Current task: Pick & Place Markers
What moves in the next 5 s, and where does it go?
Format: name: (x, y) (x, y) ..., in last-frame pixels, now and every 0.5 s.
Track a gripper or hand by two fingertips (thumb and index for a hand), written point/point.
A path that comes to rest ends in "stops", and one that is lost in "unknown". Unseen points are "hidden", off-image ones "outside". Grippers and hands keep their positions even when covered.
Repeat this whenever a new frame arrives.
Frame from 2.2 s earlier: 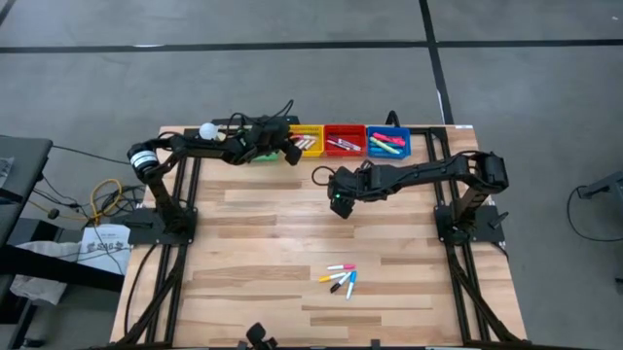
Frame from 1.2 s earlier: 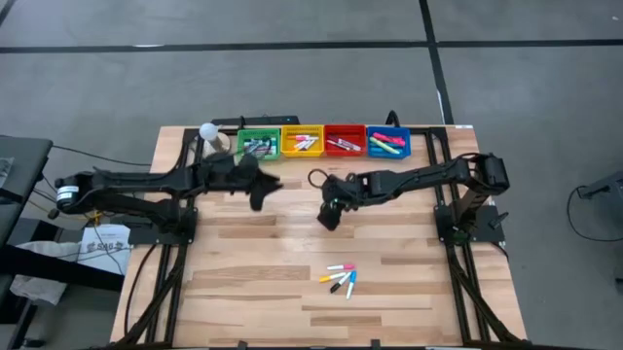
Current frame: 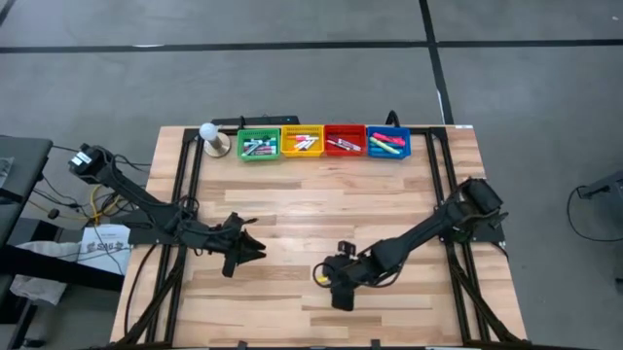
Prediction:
yellow-capped marker: (332, 277) hidden hidden hidden hidden (347, 276) hidden hidden (347, 276) stops
robot's left gripper: (266, 249)/(266, 256) (268, 250)/(268, 256) (268, 249)/(268, 255) (269, 249)/(269, 256) (269, 249)/(269, 256) (269, 249)/(269, 256) (269, 249)/(269, 256) (269, 249)/(269, 256) (269, 247)/(269, 254) (273, 237)/(274, 242) (276, 212)/(278, 214)
robot's right gripper: (328, 286)/(330, 273) (328, 282)/(327, 274) (325, 281)/(324, 273) (325, 284)/(324, 277) (318, 282)/(317, 276) (342, 265)/(340, 258) (345, 270)/(343, 263) (348, 270)/(346, 263) (343, 262)/(343, 260) (318, 246)/(318, 245) (287, 237)/(287, 235)

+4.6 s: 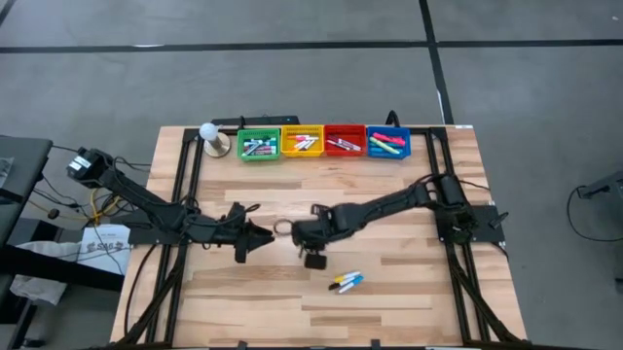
pink-capped marker: hidden hidden hidden (298, 125) hidden hidden (306, 138) stops
human hand: outside outside outside outside outside outside (336, 339)/(334, 323) (318, 346)/(324, 338) outside outside outside
robot's left gripper: (274, 234)/(275, 239) (276, 209)/(278, 212) (271, 176)/(275, 179) (275, 154)/(278, 157) (271, 142)/(275, 144) (275, 132)/(279, 135) (281, 128)/(285, 132) (299, 171)/(300, 174) (305, 221)/(305, 227) (298, 228)/(300, 234) (295, 257)/(294, 265)
robot's right gripper: (310, 243)/(310, 241) (285, 233)/(285, 231) (296, 197)/(297, 195) (299, 145)/(300, 143) (299, 128)/(300, 126) (303, 133)/(305, 129) (304, 139)/(309, 129) (324, 164)/(327, 154) (337, 217)/(337, 207) (354, 263)/(354, 256) (354, 274)/(354, 267)

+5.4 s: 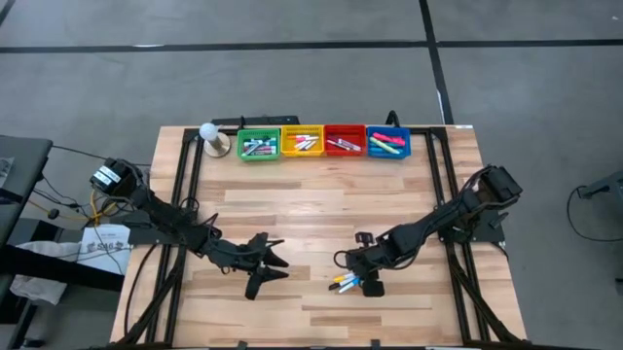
yellow-capped marker: (347, 276) (341, 271) (336, 265) (330, 260) (304, 246) (294, 240) (293, 239) (293, 238) hidden hidden hidden
robot's left gripper: (289, 267)/(288, 276) (289, 267)/(288, 275) (289, 264)/(289, 272) (290, 260)/(290, 268) (294, 255)/(295, 260) (297, 246)/(298, 250) (298, 236)/(300, 240) (299, 237)/(299, 238) (299, 237)/(299, 238) (298, 234)/(299, 236) (295, 200)/(296, 201)
robot's right gripper: (357, 274)/(356, 267) (356, 271)/(356, 264) (355, 266)/(355, 265) (340, 264)/(340, 263) (311, 254)/(312, 253) (305, 249)/(305, 248) (305, 249)/(305, 247) (304, 248)/(304, 246) (303, 249)/(304, 245) (306, 251)/(307, 242) (333, 241)/(331, 225)

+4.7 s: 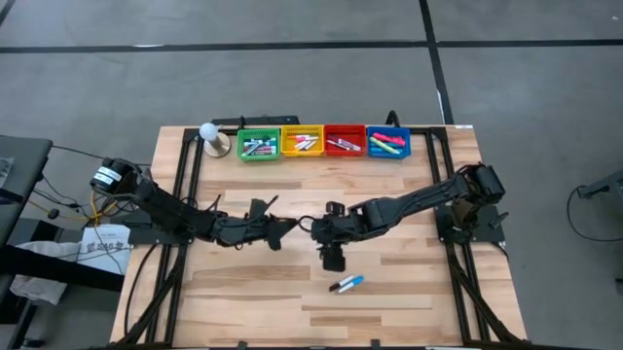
yellow-capped marker: hidden hidden hidden (308, 227) (308, 227) (308, 227) hidden hidden (308, 227) (304, 227) (295, 219)
robot's left gripper: (297, 222)/(299, 223) (292, 189)/(294, 189) (299, 174)/(299, 174) (299, 202)/(299, 205) (303, 186)/(305, 195) (304, 198)/(310, 204) (308, 216)/(315, 221) (306, 223)/(313, 227) (304, 221)/(311, 225) (305, 225)/(307, 226) (304, 211)/(306, 212)
robot's right gripper: (317, 249)/(318, 234) (339, 231)/(337, 217) (355, 205)/(356, 197) (360, 206)/(362, 201) (358, 210)/(361, 205) (358, 217)/(362, 211) (368, 223)/(371, 217) stops

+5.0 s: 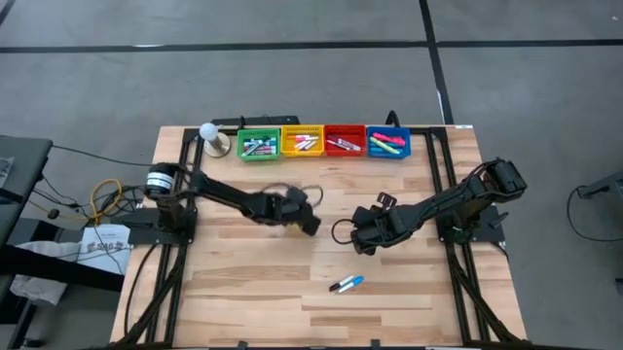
yellow-capped marker: (295, 219) hidden (298, 130) hidden (300, 142) stops
robot's left gripper: (304, 211)/(306, 212) (300, 151)/(301, 152) (301, 125)/(302, 126) (301, 127)/(304, 130) (296, 136)/(300, 140) (305, 171)/(307, 176) (294, 245)/(295, 250) (285, 280)/(285, 286) (288, 292)/(289, 298) (291, 284)/(292, 290) (293, 281)/(294, 286)
robot's right gripper: (365, 222)/(368, 216) (360, 205)/(363, 199) (355, 174)/(360, 170) (352, 171)/(357, 167) (352, 177)/(357, 173) (347, 203)/(349, 196) (333, 246)/(334, 239) (324, 287)/(324, 280) (333, 293)/(331, 286) (335, 289)/(333, 282) (335, 295)/(333, 288)

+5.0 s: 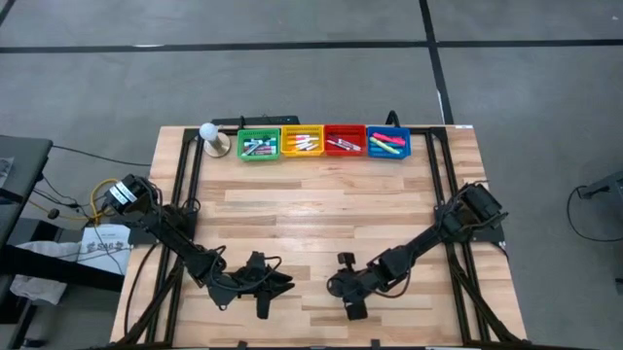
robot's left gripper: (293, 281)/(294, 286) (293, 281)/(294, 286) (293, 281)/(294, 286) (293, 281)/(294, 286) (293, 283)/(294, 287) (293, 280)/(294, 284) (287, 285)/(288, 290) (298, 271)/(299, 275) (301, 225)/(302, 230) (279, 198)/(282, 201) (278, 197)/(281, 200)
robot's right gripper: (335, 295)/(333, 288) (332, 284)/(331, 277) (337, 277)/(337, 270) (338, 272)/(338, 270) (332, 275)/(332, 274) (331, 275)/(331, 272) (328, 272)/(328, 270) (303, 246)/(304, 244) (302, 161)/(303, 158) (304, 132)/(305, 129) (300, 131)/(301, 129)

